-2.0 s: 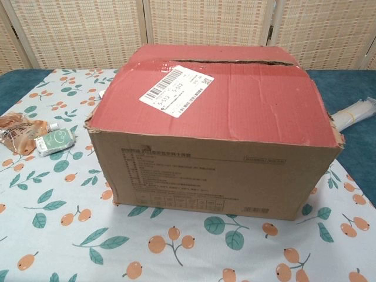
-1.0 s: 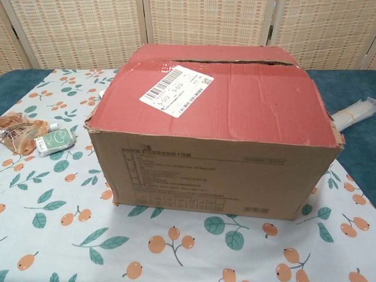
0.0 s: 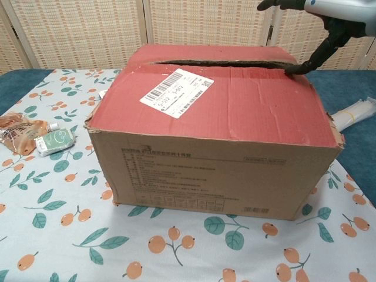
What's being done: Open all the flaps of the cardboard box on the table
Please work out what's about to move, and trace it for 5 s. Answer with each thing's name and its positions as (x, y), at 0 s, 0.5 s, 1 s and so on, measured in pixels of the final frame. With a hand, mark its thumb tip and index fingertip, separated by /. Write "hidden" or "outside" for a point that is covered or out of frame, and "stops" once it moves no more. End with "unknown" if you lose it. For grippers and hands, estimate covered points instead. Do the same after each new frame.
right robot hand: (285, 71)/(257, 8) (268, 64)/(244, 15) (261, 18)/(244, 0) outside (260, 1)/(247, 0) (291, 0)/(273, 0) outside (281, 39)/(278, 2) (270, 54)/(262, 24) (283, 44)/(260, 32) (301, 34)/(267, 28)

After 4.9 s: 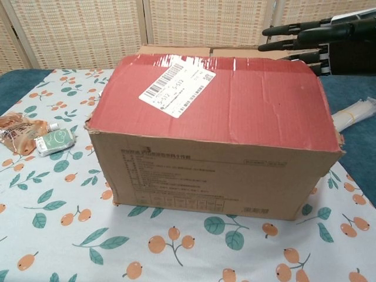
right robot hand: (293, 42)/(263, 33) (332, 3)/(287, 6) outside (339, 4)/(317, 0) (341, 22)/(335, 0) (249, 1)/(271, 23) (196, 35)/(227, 47) (172, 63)/(206, 70) (173, 79)/(206, 83) (190, 80)/(214, 78) (209, 62)/(230, 56)

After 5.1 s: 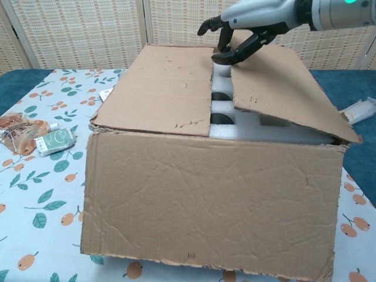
right robot hand: (212, 58)/(233, 52) (263, 2)/(293, 19) outside outside outside outside outside outside outside outside outside
left robot hand: outside outside outside outside outside (48, 38)/(81, 37) (144, 31)/(163, 54) (208, 42)/(218, 70) (226, 58)/(229, 85) (214, 61)/(220, 92) (209, 62)/(214, 93)

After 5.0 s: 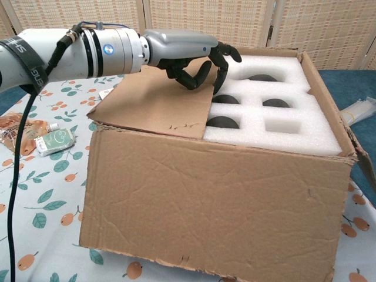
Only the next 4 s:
cardboard box with red flaps: (224, 134) (223, 133) (219, 132) (217, 132) (216, 131) (210, 128) stops
left robot hand: (209, 62)/(214, 93) (210, 59)/(214, 90) (207, 48)/(210, 80) (198, 26)/(201, 58) (171, 3)/(176, 33) (139, 0)/(159, 12) (120, 0)/(148, 1) outside outside

